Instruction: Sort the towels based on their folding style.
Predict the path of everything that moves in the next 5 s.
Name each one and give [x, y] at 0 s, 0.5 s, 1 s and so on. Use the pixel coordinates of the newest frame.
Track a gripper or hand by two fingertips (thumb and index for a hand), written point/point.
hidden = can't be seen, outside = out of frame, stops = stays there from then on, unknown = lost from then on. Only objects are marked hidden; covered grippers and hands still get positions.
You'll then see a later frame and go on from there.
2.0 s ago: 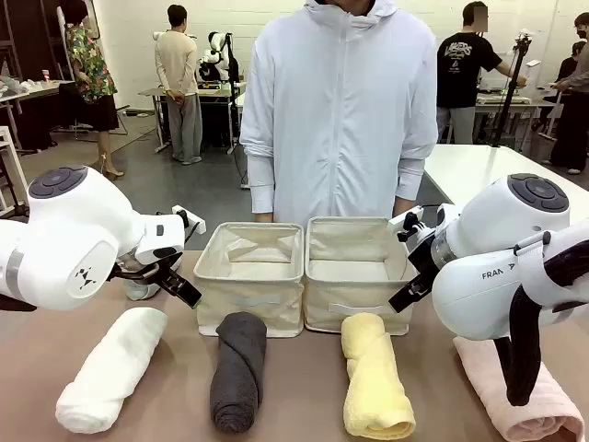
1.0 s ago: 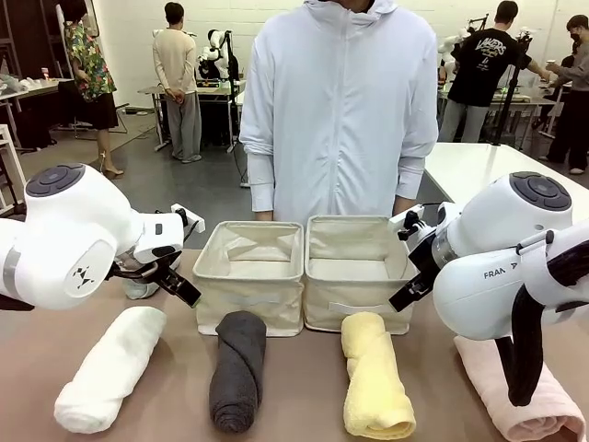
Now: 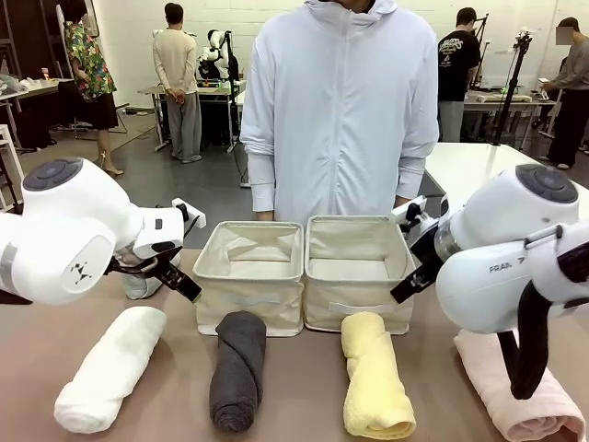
white rolled towel: [112, 370] [112, 370] [112, 370] [112, 370] [112, 370] [112, 370] [112, 370] [112, 370] [112, 373] [125, 341] [198, 234]
hand on the left: outside outside outside outside outside outside outside [157, 308]/[113, 320] [148, 349]/[92, 361] [152, 338]/[92, 350] [220, 221]/[177, 234]
robot's left gripper: [195, 296]/[166, 275] [184, 218]/[153, 189] [182, 210]/[151, 180] [155, 179]/[143, 166] [3, 134]/[27, 138] outside/[4, 129] outside/[2, 136] outside/[1, 139] outside/[1, 139] outside/[1, 139] [39, 143]/[40, 142]
robot's right gripper: [428, 274]/[397, 294] [476, 200]/[436, 227] [475, 205]/[435, 231] [487, 203]/[462, 216] outside outside outside outside stops

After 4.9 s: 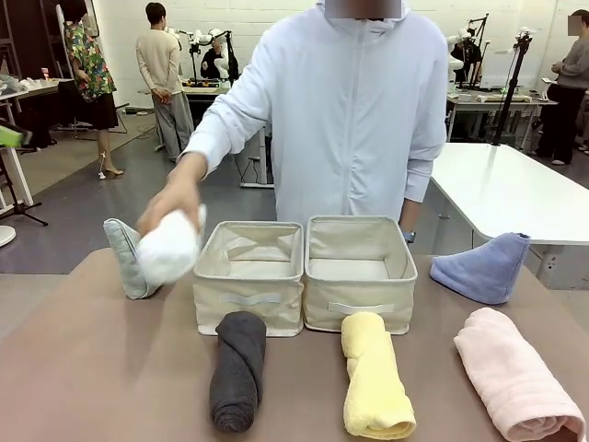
white rolled towel: [172, 244] [302, 194] [335, 235] [354, 259] stops
mint green triangular towel: [140, 261] [140, 261] [140, 261] [140, 261] [140, 261] [140, 261] [140, 261] [140, 260] [140, 259] [120, 242] [87, 213]
hand on the left: [199, 230]/[147, 241] [306, 185]/[294, 207] [354, 230]/[343, 248] [380, 255]/[371, 270] [357, 221]/[350, 231] outside outside outside [296, 236]/[290, 252] [328, 270]/[312, 298] [381, 328]/[350, 374]
robot's left gripper: [11, 145]/[26, 141] [94, 185]/[68, 181] [110, 233]/[80, 228] [113, 215]/[83, 210] [136, 224]/[104, 220] [138, 224]/[107, 220] [132, 237]/[110, 233] [127, 246]/[117, 244] [126, 248]/[118, 247] [118, 207]/[113, 203] [79, 180]/[75, 176]

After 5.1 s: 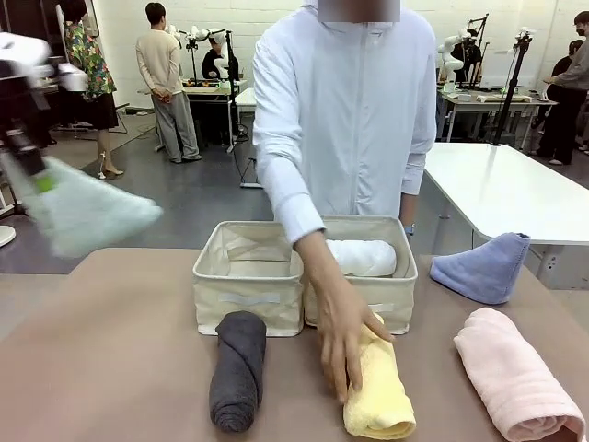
yellow rolled towel: [375, 378] [375, 349] [369, 297] [363, 246] [361, 255] [360, 264] [359, 271] stops
mint green triangular towel: [80, 207] [34, 211] [46, 202] [57, 192] [115, 199] [172, 206] [221, 215] [234, 234] [236, 254] [234, 269] [231, 267]
hand on the left: [392, 340]/[357, 389] [394, 333]/[365, 373] [390, 285]/[372, 313] [386, 237]/[379, 253] [379, 245]/[377, 262] [373, 254]/[374, 271] [368, 261]/[371, 279] [363, 250]/[362, 266] [344, 197]/[335, 208] outside outside
robot's left gripper: [47, 188]/[42, 184] outside outside [6, 175]/[3, 170] [136, 202]/[139, 195] [185, 184]/[188, 178] [198, 187]/[199, 181] [214, 208]/[214, 203] [215, 236]/[215, 231] [223, 259]/[223, 243] [223, 260]/[225, 241]

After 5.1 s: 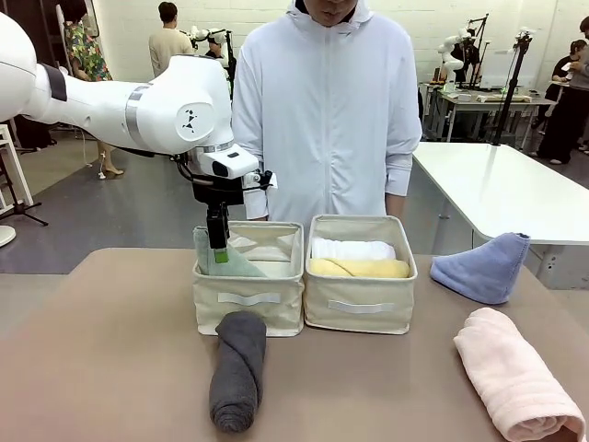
pink rolled towel: [517, 379] [517, 379] [517, 379] [517, 379] [517, 379] [516, 380] [508, 377] [488, 348] [433, 292] [364, 239] [361, 280]
hand on the right: outside outside outside outside [430, 232]/[440, 245] [475, 335]/[538, 363] [481, 371]/[564, 398] [471, 341]/[528, 354] [418, 279]/[451, 296] [350, 225]/[342, 241] [356, 275]/[349, 287]
robot's left gripper: [222, 260]/[224, 240] [227, 252]/[230, 231] [89, 176]/[118, 153] outside/[12, 138] outside outside stops

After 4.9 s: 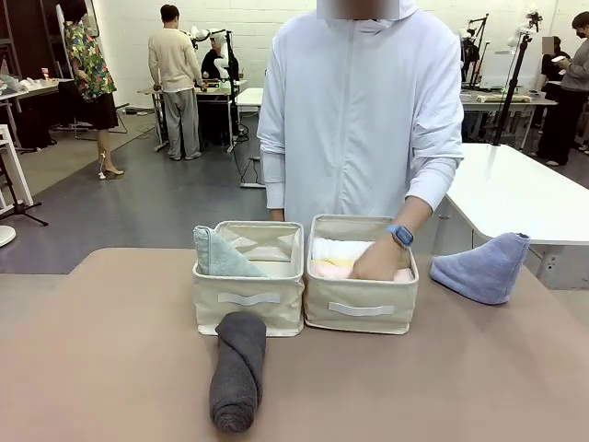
dark grey rolled towel: [238, 372] [238, 372] [238, 372] [238, 372] [238, 372] [238, 372] [238, 372] [238, 372] [238, 372] [238, 372] [252, 342]
blue triangular towel: [485, 270] [485, 270] [485, 270] [485, 270] [485, 270] [485, 270] [485, 270] [485, 270] [485, 270] [486, 270] [484, 228]
hand on the left: outside outside outside outside outside outside outside outside [326, 189]/[330, 204] [271, 365]/[218, 391] [274, 330]/[236, 353]
hand on the right: [356, 276]/[350, 287] [353, 272]/[347, 283] [373, 197]/[370, 215] outside outside outside outside outside outside outside outside
robot's right gripper: outside outside [581, 232]/[582, 260] [573, 225]/[572, 254] [550, 212]/[539, 237] [537, 214]/[520, 228] [529, 232]/[512, 243] [521, 251]/[510, 259] [514, 254]/[511, 257] [514, 254]/[512, 256] [527, 206]/[528, 210]

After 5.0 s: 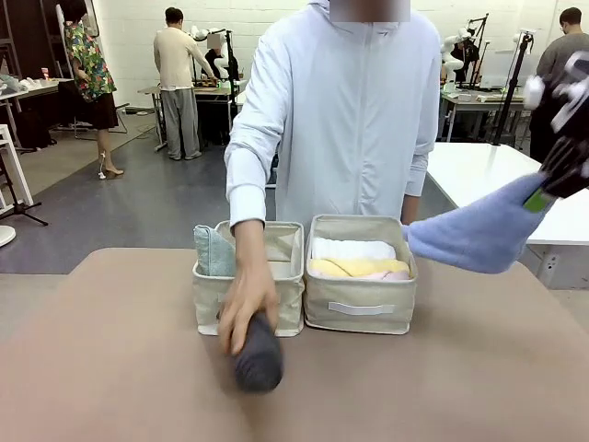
dark grey rolled towel: [252, 342] [307, 255] [339, 229] [347, 236] [355, 243] stops
blue triangular towel: [484, 228] [524, 216] [565, 221] [573, 225] [582, 229] [526, 199] [462, 199] [421, 234] [411, 227] [352, 199] [309, 185]
hand on the left: [274, 330]/[236, 353] [320, 247]/[303, 269] [357, 220]/[341, 235] [345, 215]/[332, 227] [333, 210]/[323, 220] outside outside outside outside outside outside
robot's right gripper: [527, 206]/[528, 210] [561, 188]/[563, 194] outside outside outside outside [454, 184]/[451, 189] [455, 192]/[453, 198] [448, 188]/[446, 194] [379, 150]/[378, 155] [328, 141]/[327, 146]

